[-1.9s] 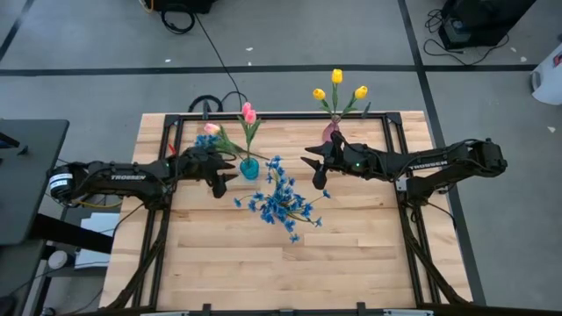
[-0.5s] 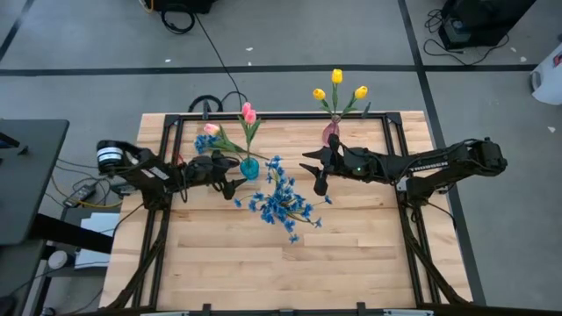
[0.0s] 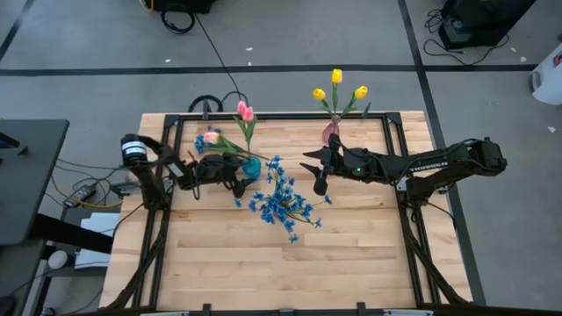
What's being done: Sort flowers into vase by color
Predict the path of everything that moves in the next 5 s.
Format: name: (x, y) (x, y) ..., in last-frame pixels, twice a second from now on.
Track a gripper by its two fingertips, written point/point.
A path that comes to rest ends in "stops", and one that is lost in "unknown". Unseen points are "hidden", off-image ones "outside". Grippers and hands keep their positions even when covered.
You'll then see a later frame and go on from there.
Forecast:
teal vase with pink tulips: (241, 144) (242, 143) (245, 136) (259, 125) (263, 117) (267, 117) (269, 118) stops
blue flower bunch: (222, 147) (222, 147) (223, 146) (224, 145) (224, 145) (224, 145) (224, 145) (224, 145) (224, 145) (222, 151) (220, 161)
robot's left gripper: (251, 163)/(257, 179) (258, 167)/(262, 179) (263, 161)/(267, 173) (276, 142)/(281, 156) (283, 133)/(289, 146) (284, 136)/(289, 149) (283, 135)/(290, 152) (273, 132)/(280, 149) (248, 143)/(254, 160) (242, 151)/(245, 161) (242, 164)/(243, 167)
robot's right gripper: (300, 164)/(303, 155) (300, 164)/(304, 155) (303, 163)/(307, 155) (308, 166)/(312, 158) (307, 168)/(311, 160) (307, 170)/(311, 162) (307, 170)/(311, 162) (307, 170)/(311, 162) (307, 171)/(310, 163) (307, 176)/(310, 167) (307, 177)/(310, 168)

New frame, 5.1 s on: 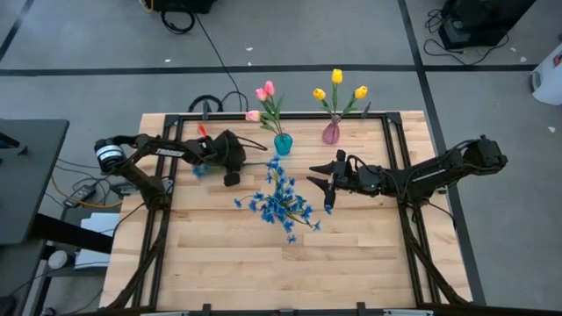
blue flower bunch: (220, 163) (223, 172) (228, 169) (234, 158) (247, 152) (252, 150) (254, 150) (261, 137) (269, 125) (275, 120) (278, 128)
robot's left gripper: (242, 166)/(243, 168) (247, 163)/(247, 164) (257, 158)/(257, 159) (266, 142)/(266, 143) (273, 143)/(273, 145) (280, 144)/(281, 145) (281, 144)/(281, 146) (270, 134)/(270, 146) (285, 140)/(284, 152) (292, 132)/(292, 139) (297, 150)/(294, 157)
robot's right gripper: (307, 177)/(310, 169) (308, 176)/(311, 168) (309, 165)/(313, 156) (304, 155)/(308, 144) (305, 146)/(307, 135) (306, 144)/(308, 133) (307, 138)/(307, 137) (308, 133)/(308, 133) (319, 126)/(319, 125) (310, 137)/(311, 136) (314, 168)/(315, 167)

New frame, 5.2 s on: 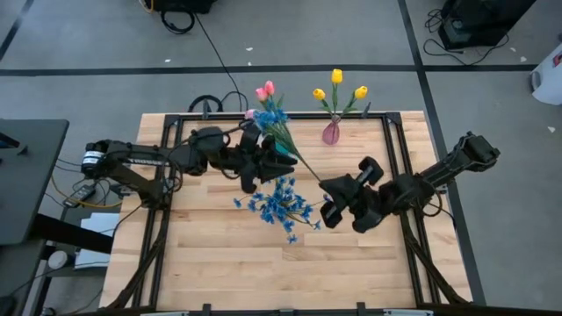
blue flower bunch: (278, 134) (281, 123) (279, 113) (270, 106) (253, 119) (237, 136) (230, 171) (224, 205) (217, 240) (222, 245) (226, 250)
robot's left gripper: (297, 161)/(294, 168) (303, 160)/(301, 168) (306, 147)/(303, 153) (306, 145)/(304, 149) (303, 150)/(303, 151) (276, 170)/(275, 172) (256, 221)/(255, 223) (249, 244)/(249, 246) (246, 254)/(246, 256) (248, 252)/(247, 254) (253, 252)/(253, 255)
robot's right gripper: (320, 183)/(321, 182) (322, 176)/(323, 175) (314, 176)/(314, 176) (313, 175)/(313, 174) (311, 172)/(321, 159) (314, 182)/(322, 165) (321, 219)/(315, 202) (328, 222)/(325, 209) (315, 225)/(314, 212) (304, 213)/(305, 202) (297, 211)/(299, 197)

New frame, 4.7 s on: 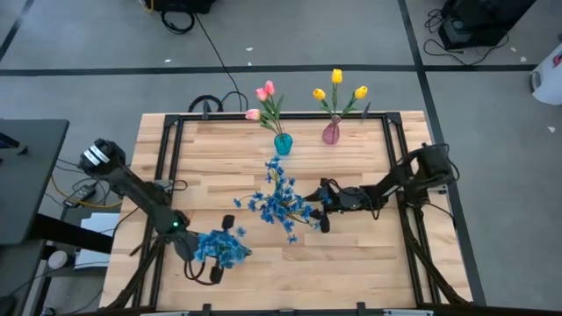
blue flower bunch: (225, 248) (227, 251) (216, 231) (206, 210) (211, 210) (221, 214) (228, 218) (234, 222) (227, 227) (220, 235) (222, 231)
red vase with blue flowers: (281, 204) (281, 204) (281, 204) (281, 204) (281, 204) (281, 204) (281, 204) (281, 204) (276, 207) (273, 209) (267, 209)
robot's left gripper: (251, 253)/(250, 255) (253, 250)/(253, 252) (246, 219)/(246, 221) (241, 211)/(241, 212) (247, 218)/(246, 220) (256, 211)/(256, 212) (266, 220)/(266, 222) (269, 213)/(269, 214) (265, 217)/(265, 219) (260, 224)/(260, 226) (260, 226)/(260, 228)
robot's right gripper: (300, 211)/(301, 200) (296, 211)/(298, 195) (296, 211)/(298, 195) (295, 210)/(297, 195) (294, 205)/(297, 189) (294, 203)/(297, 188) (294, 204)/(297, 188) (293, 204)/(297, 189) (295, 214)/(297, 199) (285, 219)/(286, 204) (280, 216)/(283, 202)

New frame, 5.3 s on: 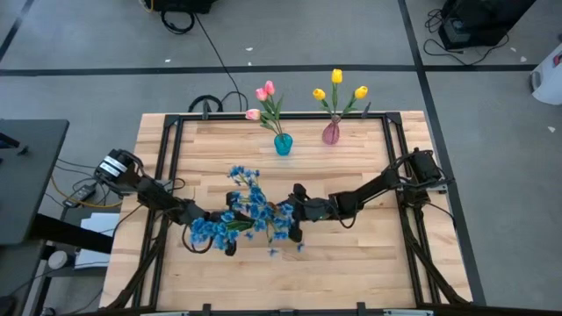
blue flower bunch: (224, 228) (229, 230) (236, 227) (234, 229) (228, 232) (229, 227) (228, 232) (228, 236) (221, 244) (211, 254) (219, 266)
red vase with blue flowers: (263, 210) (260, 209) (257, 205) (257, 206) (258, 206) (256, 205) (258, 203) (260, 202) (261, 200) (261, 198) (261, 196)
robot's left gripper: (260, 223)/(260, 225) (257, 225)/(257, 227) (259, 216)/(259, 218) (258, 216)/(258, 218) (254, 233)/(253, 235) (261, 226)/(261, 228) (260, 221)/(260, 223) (253, 223)/(254, 225) (257, 213)/(258, 215) (235, 223)/(235, 225) (247, 259)/(247, 261)
robot's right gripper: (274, 220)/(276, 205) (278, 225)/(278, 211) (277, 231)/(275, 217) (281, 232)/(280, 219) (275, 216)/(274, 203) (274, 215)/(273, 202) (278, 229)/(275, 216) (279, 224)/(279, 210) (275, 227)/(275, 213) (280, 219)/(280, 206) (285, 211)/(286, 199)

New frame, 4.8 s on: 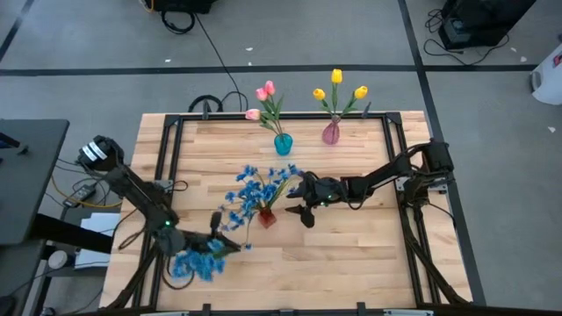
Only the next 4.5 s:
blue flower bunch: (205, 260) (240, 276) (248, 269) (233, 249) (227, 245) (240, 223) (250, 208) (254, 206) (258, 203) (263, 201)
red vase with blue flowers: (261, 197) (262, 195) (263, 192) (264, 192) (265, 192) (268, 190) (272, 188) (273, 186) stops
robot's left gripper: (240, 248)/(240, 250) (263, 252)/(263, 253) (261, 235)/(262, 236) (251, 222)/(251, 224) (260, 228)/(260, 230) (266, 210)/(266, 211) (267, 204)/(267, 206) (267, 198)/(268, 200) (266, 194)/(267, 202) (262, 194)/(263, 202)
robot's right gripper: (285, 210)/(287, 198) (283, 217)/(284, 205) (286, 225)/(286, 212) stops

